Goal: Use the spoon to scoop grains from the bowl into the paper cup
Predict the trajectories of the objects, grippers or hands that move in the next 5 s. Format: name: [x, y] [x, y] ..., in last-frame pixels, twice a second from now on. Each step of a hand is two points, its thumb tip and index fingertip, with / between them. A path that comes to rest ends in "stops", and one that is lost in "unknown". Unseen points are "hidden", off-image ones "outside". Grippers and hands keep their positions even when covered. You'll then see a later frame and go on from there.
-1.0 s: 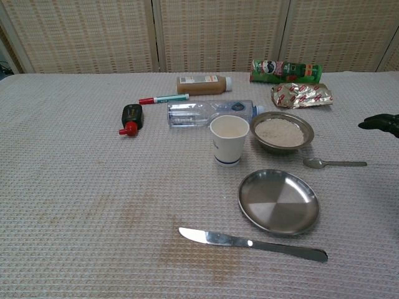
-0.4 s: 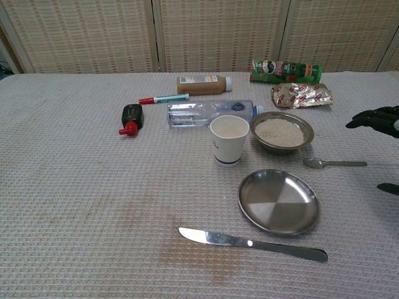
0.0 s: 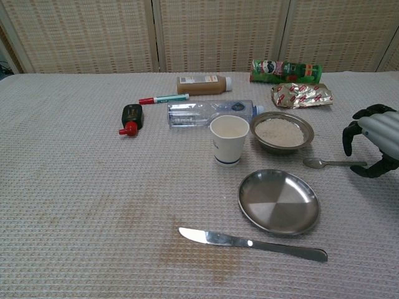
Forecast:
small metal spoon: [331, 163] [331, 163] [331, 163] [331, 166] [328, 167] [324, 166] [326, 164] [354, 134] [342, 97] [302, 120] [293, 124]
five-fingered robot hand: [351, 168]/[348, 154] [353, 164]/[349, 150] [343, 168]/[340, 158] [341, 169]/[339, 163] [339, 170]/[337, 163] [335, 170]/[335, 163] [338, 167]/[337, 160] [368, 137]/[366, 130] [359, 99]/[357, 92] [322, 116]/[315, 109] [310, 122]/[305, 116]

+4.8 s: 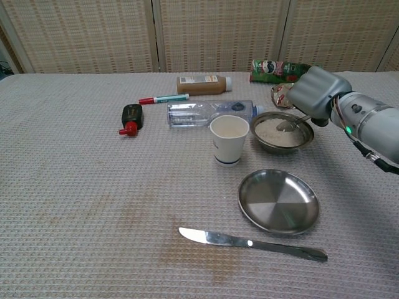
small metal spoon: [294, 123] [292, 126] [293, 125] [284, 117] [257, 105] [241, 109] [230, 115] [231, 113] [236, 111] [252, 112] [283, 128]
five-fingered robot hand: [312, 120]/[306, 113] [309, 126]/[304, 119] [311, 126]/[307, 119] [301, 119]/[298, 113] [276, 107]/[273, 100] [261, 106]/[256, 100] [250, 107]/[244, 102] [245, 104]/[239, 100] [246, 104]/[240, 100] [267, 105]/[261, 100] [300, 127]/[296, 120]

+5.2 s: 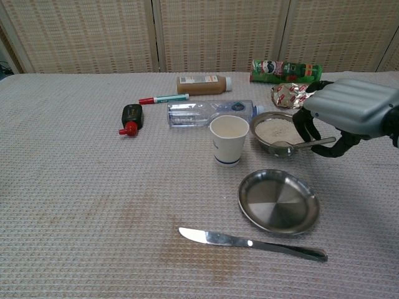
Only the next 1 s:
small metal spoon: [298, 146] [290, 185] [277, 189]
five-fingered robot hand: [312, 148]/[308, 141] [302, 186]/[297, 179] [305, 184]/[262, 135]

